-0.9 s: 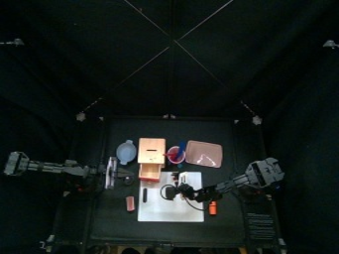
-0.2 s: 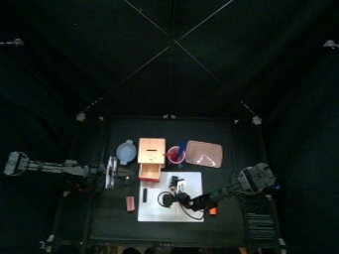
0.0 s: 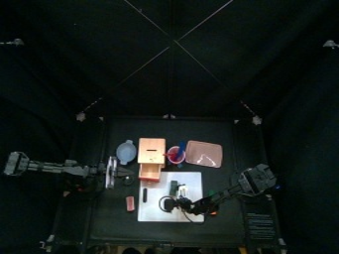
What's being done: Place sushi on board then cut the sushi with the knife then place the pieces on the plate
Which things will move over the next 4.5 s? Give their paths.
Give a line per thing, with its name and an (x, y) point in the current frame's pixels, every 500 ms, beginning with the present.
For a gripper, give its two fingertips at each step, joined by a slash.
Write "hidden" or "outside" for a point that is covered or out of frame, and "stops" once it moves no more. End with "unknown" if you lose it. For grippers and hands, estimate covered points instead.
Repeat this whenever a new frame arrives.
dark green sushi roll: (173, 189) (173, 189) (173, 189) (173, 192) (172, 194) (171, 198) (170, 203) stops
robot's right gripper: (176, 201)/(175, 189) (175, 204)/(174, 192) (172, 189)/(175, 178) (171, 188)/(175, 177) (170, 192)/(174, 182) (169, 203)/(173, 193) (166, 199)/(169, 188) (168, 174)/(172, 162) (169, 156)/(173, 145) (166, 162)/(167, 150)

